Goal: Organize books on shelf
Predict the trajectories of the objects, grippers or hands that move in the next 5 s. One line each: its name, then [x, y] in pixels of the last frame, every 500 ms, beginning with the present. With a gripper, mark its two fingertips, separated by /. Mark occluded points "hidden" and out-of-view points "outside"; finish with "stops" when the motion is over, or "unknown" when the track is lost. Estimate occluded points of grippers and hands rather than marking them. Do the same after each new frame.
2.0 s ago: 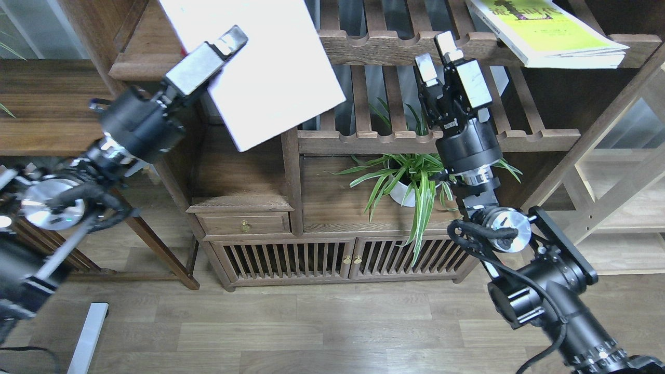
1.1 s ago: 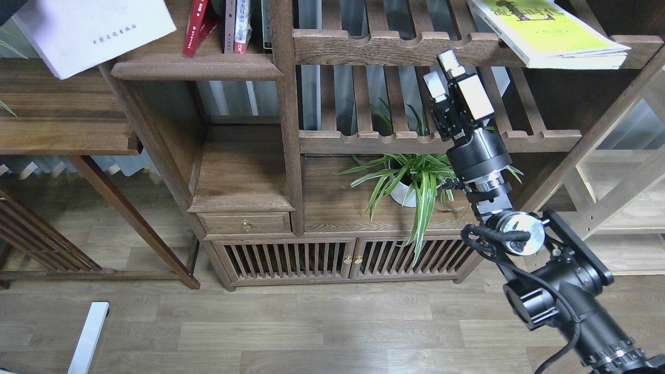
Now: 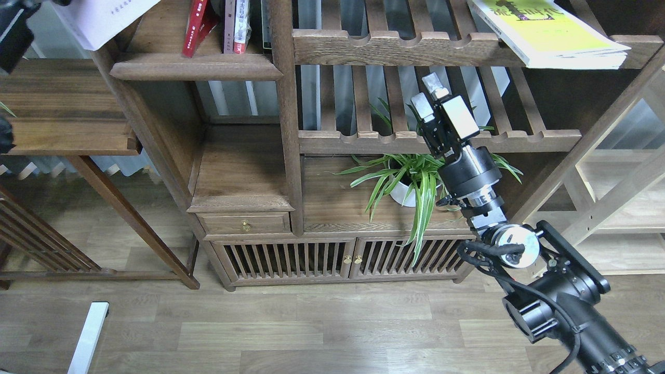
white book: [104, 15] [143, 15] [143, 12] [129, 8] [132, 4] hidden hidden [157, 4] [168, 11] [167, 16] [161, 21]
robot's right gripper: [440, 76]/[397, 97] [441, 78]/[398, 98] [445, 88]/[403, 108] [441, 89]/[399, 109] [447, 87]/[404, 107] [448, 88]/[405, 107] [448, 88]/[405, 107] [449, 88]/[406, 107] [449, 92]/[407, 111] [449, 98]/[407, 117] [449, 100]/[407, 119]

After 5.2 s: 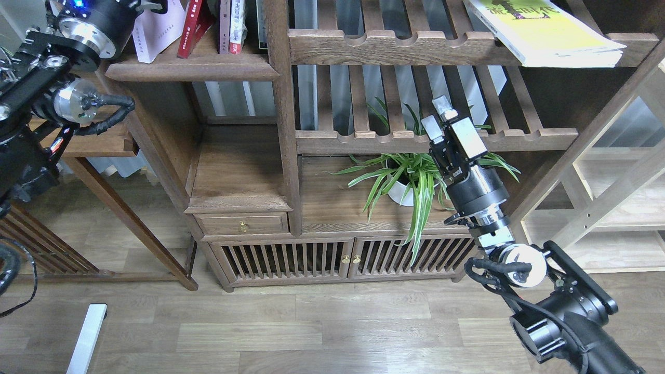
robot's left gripper: outside outside outside outside outside outside outside outside outside/[358, 40] [305, 15]/[361, 64] [302, 11]/[357, 61]
robot's right gripper: [449, 100]/[407, 119] [449, 100]/[407, 119] [451, 107]/[409, 126] [452, 111]/[411, 130] [455, 106]/[413, 125] [475, 92]/[429, 109] [521, 77]/[471, 90] [541, 73]/[489, 84] [564, 76]/[511, 83] [579, 49]/[525, 58] [591, 45]/[538, 55]

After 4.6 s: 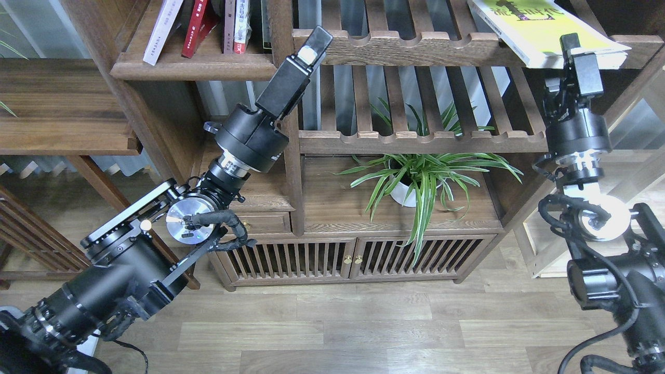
yellow-green book: [544, 28] [544, 28] [546, 28] [547, 27] [551, 25] [554, 22] [553, 19] [470, 25] [423, 31] [381, 37] [353, 43]
robot's left gripper: [304, 14]/[359, 63] [301, 11]/[357, 61] [299, 10]/[354, 59] [294, 9]/[350, 58] [290, 8]/[346, 57] [291, 7]/[348, 57] [291, 15]/[347, 62] [291, 15]/[347, 62] [284, 13]/[340, 57] [317, 23]/[366, 74] [314, 14]/[361, 62]
robot's right gripper: [582, 50]/[528, 60] [587, 43]/[535, 53] [570, 35]/[522, 46] [564, 31]/[543, 36] [554, 30]/[551, 31] [568, 2]/[566, 3] [540, 1]/[538, 1] [461, 19]/[459, 20] [422, 31]/[420, 31] [381, 39]/[379, 40] [368, 54]/[366, 55]

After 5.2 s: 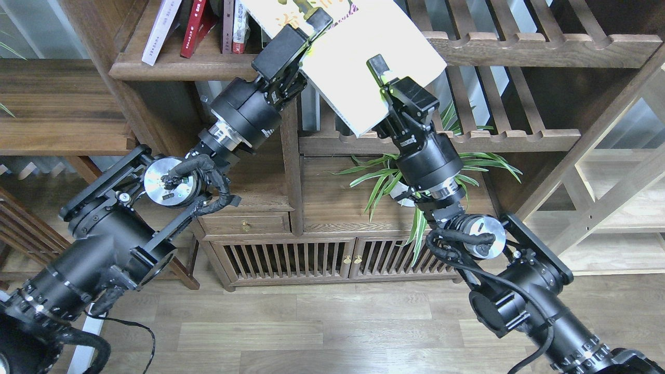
yellow-green book: [347, 46] [342, 47] [342, 46] [343, 45] [345, 45] [345, 46] [350, 58] [289, 70] [157, 51] [101, 49] [81, 44]
robot's left gripper: [311, 9]/[358, 58] [315, 17]/[351, 57] [331, 23]/[353, 48] [341, 27]/[347, 34] [343, 24]/[344, 25] [343, 27]/[344, 28] [348, 37]/[349, 39] [296, 55]/[296, 57] [155, 14]/[157, 16] [71, 2]/[72, 3] outside
robot's right gripper: [363, 63]/[361, 64] [360, 65]/[358, 66] [358, 64]/[356, 65] [357, 61]/[355, 62] [371, 53]/[345, 67] [440, 28]/[393, 48] [485, 42]/[438, 60] [487, 47]/[441, 67] [478, 74]/[436, 96] [458, 89]/[418, 112] [454, 93]/[415, 117]

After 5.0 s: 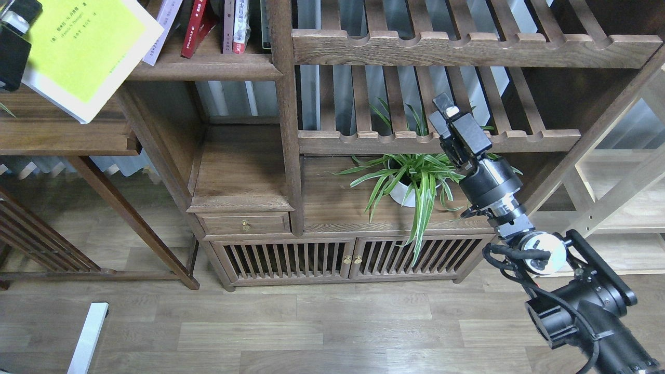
yellow-green book: [80, 44] [71, 36] [79, 22] [96, 18] [104, 13] [120, 11] [131, 10] [136, 9] [142, 8] [149, 12] [142, 21]
robot's right gripper: [454, 93]/[415, 117] [441, 104]/[402, 127] [440, 104]/[402, 127] [438, 104]/[399, 127] [415, 108]/[377, 131] [410, 111]/[372, 134] [408, 124]/[372, 147] [409, 136]/[374, 159] [408, 143]/[373, 166] stops

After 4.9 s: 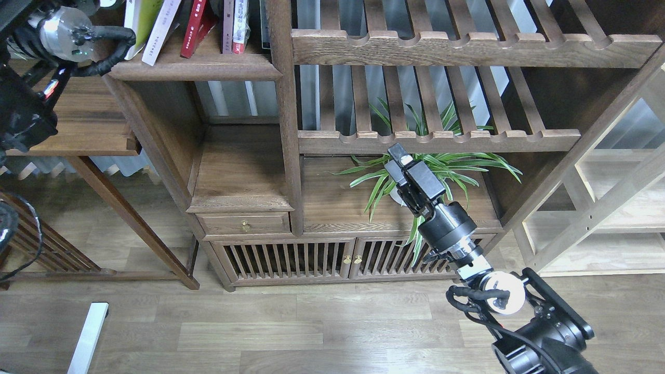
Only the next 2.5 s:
robot's left gripper: outside outside outside outside outside [346, 12]/[378, 73]
robot's right gripper: [407, 143]/[372, 166] [405, 145]/[370, 168] [414, 147]/[378, 170] [414, 139]/[378, 163] [419, 99]/[379, 123] [393, 60]/[351, 88]

